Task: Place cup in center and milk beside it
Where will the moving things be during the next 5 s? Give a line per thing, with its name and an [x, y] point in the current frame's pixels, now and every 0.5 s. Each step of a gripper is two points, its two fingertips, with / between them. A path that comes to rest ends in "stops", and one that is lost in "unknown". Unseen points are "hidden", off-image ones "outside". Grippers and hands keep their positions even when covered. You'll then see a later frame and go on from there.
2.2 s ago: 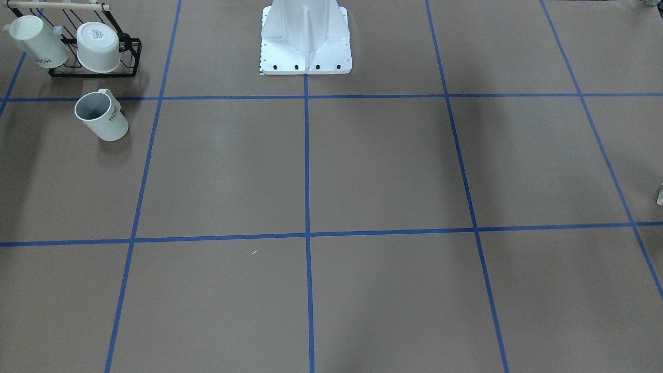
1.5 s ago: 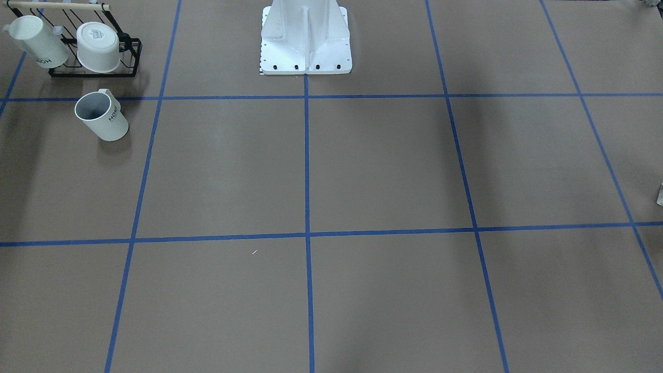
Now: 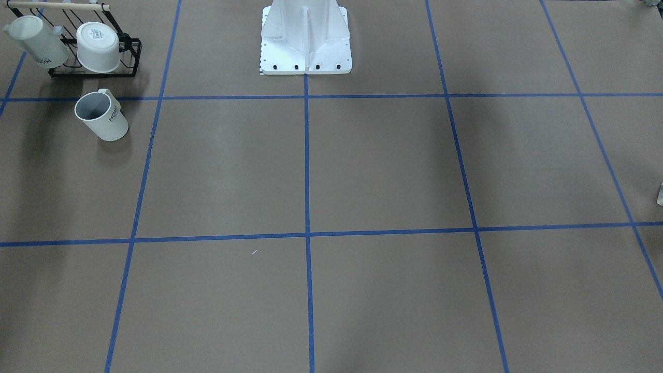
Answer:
white HOME mug: [103, 115] [103, 115] [103, 115] [103, 115] [111, 124] [120, 134] [173, 160] [246, 193] [285, 213] [286, 216] [287, 219]
robot's right gripper: outside [60, 129]/[28, 149] [85, 115]/[55, 136] [96, 116]/[69, 136] [93, 122]/[86, 127] [96, 131]/[95, 132] [153, 182]/[151, 183] [241, 217]/[239, 217] [270, 211]/[269, 212] [288, 215]/[267, 223] [289, 212]/[246, 228]

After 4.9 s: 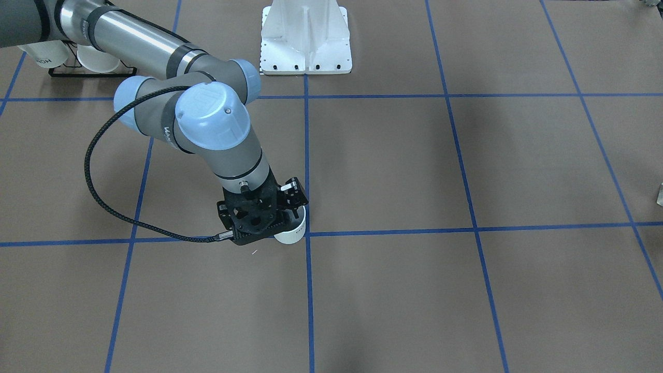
robot's right gripper: [293, 213]/[251, 228] [213, 209]/[166, 222] [105, 217]/[56, 230] [62, 212]/[13, 227] [58, 211]/[10, 226] [58, 211]/[10, 227] [58, 212]/[10, 227] [59, 213]/[10, 228] [60, 213]/[12, 228] [64, 212]/[17, 227] [66, 211]/[19, 226]

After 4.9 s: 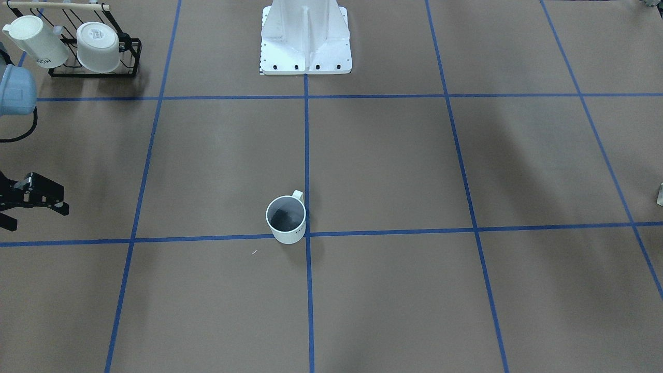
blue and white milk carton: [661, 195] [662, 204] hidden [640, 203] [599, 200] [503, 199] [407, 199] [358, 201] [342, 205] [327, 208] [327, 208]
robot's left gripper: outside outside outside outside [627, 171]/[605, 168] [503, 175]/[482, 174] [411, 176]/[389, 176] [359, 178]/[338, 178] [346, 189]/[326, 189] [344, 187]/[316, 188] [373, 177]/[326, 177]
robot's right gripper: [66, 211]/[19, 227] [66, 211]/[19, 226] [67, 210]/[19, 226] [66, 210]/[18, 225] [57, 210]/[9, 225] [52, 210]/[4, 225] [52, 210]/[4, 225] [52, 210]/[4, 225] [53, 210]/[5, 225] [53, 210]/[5, 225] [41, 214]/outside

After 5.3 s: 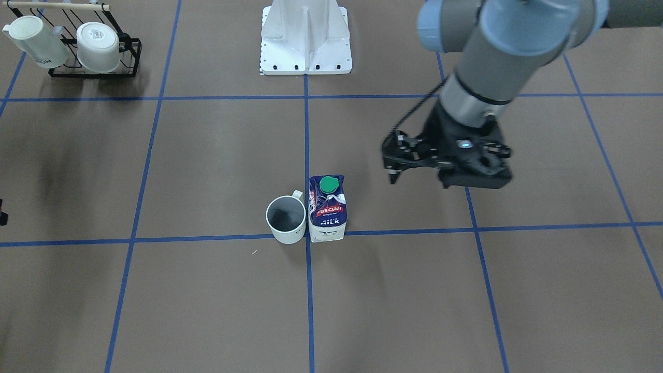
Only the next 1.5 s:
robot's left gripper: [475, 175]/[427, 170] [641, 160]/[593, 162] outside outside

